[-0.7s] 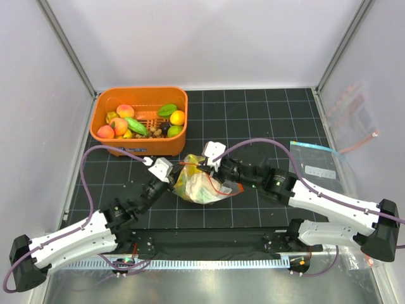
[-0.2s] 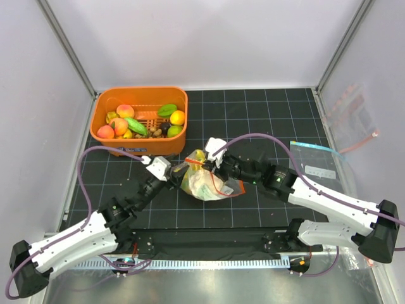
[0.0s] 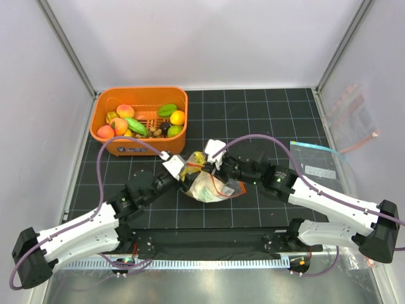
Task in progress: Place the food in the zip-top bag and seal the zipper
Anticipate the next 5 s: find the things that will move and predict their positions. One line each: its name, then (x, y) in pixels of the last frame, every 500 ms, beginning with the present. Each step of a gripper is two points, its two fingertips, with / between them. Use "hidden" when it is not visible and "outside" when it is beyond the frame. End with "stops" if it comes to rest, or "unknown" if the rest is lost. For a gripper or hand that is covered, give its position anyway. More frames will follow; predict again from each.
clear zip-top bag of toy food with red zipper: (209, 180) (208, 182) (207, 183) (201, 177) (195, 171) (198, 170) (202, 174) (202, 174) (203, 174) (197, 174) (182, 173)
robot's left gripper: (188, 157)/(200, 170) (196, 165)/(203, 175) (198, 170)/(198, 170) (181, 162)/(181, 162) (176, 158)/(176, 158) (173, 158)/(173, 158) (171, 158)/(171, 158) (169, 158)/(169, 158) (167, 157)/(167, 157) (164, 156)/(164, 156) (158, 156)/(158, 156)
robot's right gripper: (203, 167)/(204, 165) (203, 173)/(203, 172) (203, 172)/(203, 170) (199, 167)/(200, 165) (203, 162)/(204, 160) (213, 162)/(214, 161) (220, 162)/(221, 160) (228, 162)/(229, 161) (237, 161)/(238, 160) (229, 163)/(230, 162) (209, 159)/(210, 157)

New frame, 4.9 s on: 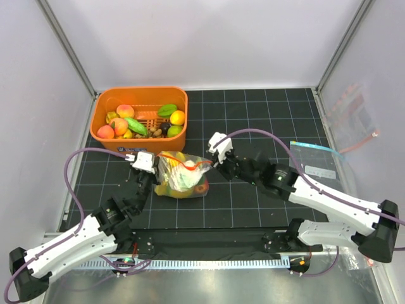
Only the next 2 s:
clear zip-top bag of toy food with red zipper: (182, 175) (183, 169) (184, 163) stops
robot's left gripper: (159, 156)/(159, 156) (150, 154)/(156, 154) (142, 152)/(165, 151) (144, 152)/(161, 145) (142, 153)/(162, 150)
robot's right gripper: (212, 163)/(213, 162) (200, 155)/(213, 143) (207, 144)/(230, 136) (229, 129)/(253, 132) (234, 136)/(259, 135)

